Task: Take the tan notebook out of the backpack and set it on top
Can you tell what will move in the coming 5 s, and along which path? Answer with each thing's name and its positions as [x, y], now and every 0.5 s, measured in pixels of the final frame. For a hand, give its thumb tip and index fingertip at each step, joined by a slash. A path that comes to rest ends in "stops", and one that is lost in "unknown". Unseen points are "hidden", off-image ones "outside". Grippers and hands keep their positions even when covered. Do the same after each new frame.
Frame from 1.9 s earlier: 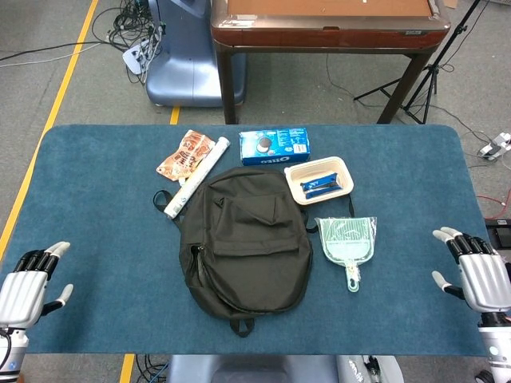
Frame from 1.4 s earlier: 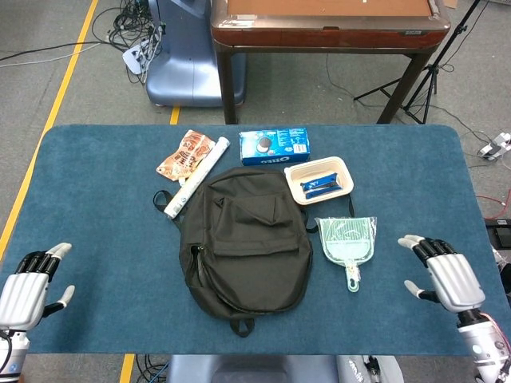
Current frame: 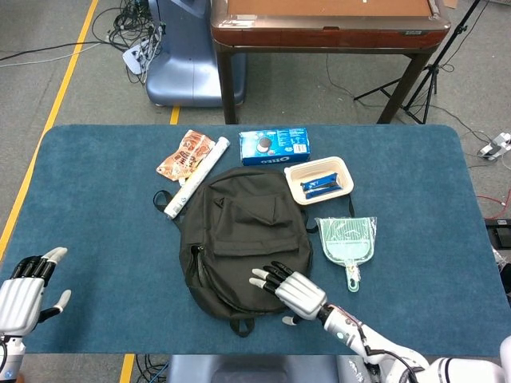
left robot hand: [69, 291]/[65, 250] [66, 292]/[63, 250] [67, 292]/[64, 250] [68, 292]/[65, 250] [67, 292]/[64, 251] [78, 285]/[78, 245] [106, 277]/[113, 244] [172, 285]/[184, 271] [216, 298]/[231, 288] [220, 285]/[247, 270] [224, 279]/[257, 261]
right robot hand: [283, 320]/[250, 281] [277, 315]/[245, 274] [277, 306]/[247, 265] [271, 305]/[242, 267] [262, 306]/[236, 276] [263, 288]/[244, 268] [263, 262]/[252, 253] [263, 229]/[252, 220] [257, 211]/[245, 203] [255, 204]/[242, 196] [257, 200]/[245, 193]

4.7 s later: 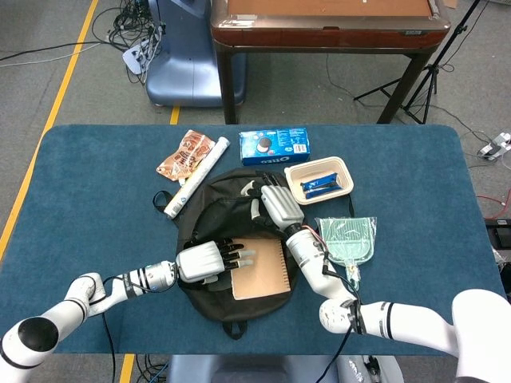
tan spiral notebook: [258, 266] [258, 266] [261, 266] [268, 265] [271, 258] [263, 273] [240, 274] [199, 244] [189, 220] [219, 217] [230, 238]
left robot hand: [220, 278]/[252, 263] [227, 279]/[260, 260] [237, 278]/[269, 259] [246, 278]/[276, 256] [250, 268]/[267, 259] [246, 272]/[255, 264] [225, 265]/[231, 255] [183, 236]/[188, 224] [172, 213]/[177, 202] [207, 204]/[215, 189] [212, 211]/[221, 168]
right robot hand: [255, 201]/[243, 193] [259, 199]/[246, 192] [264, 199]/[252, 191] [270, 195]/[258, 188] [270, 195]/[258, 188] [274, 195]/[262, 188] [274, 202]/[261, 194] [263, 240]/[248, 216] [275, 282]/[249, 235] [300, 269]/[281, 216] [316, 256]/[303, 200]

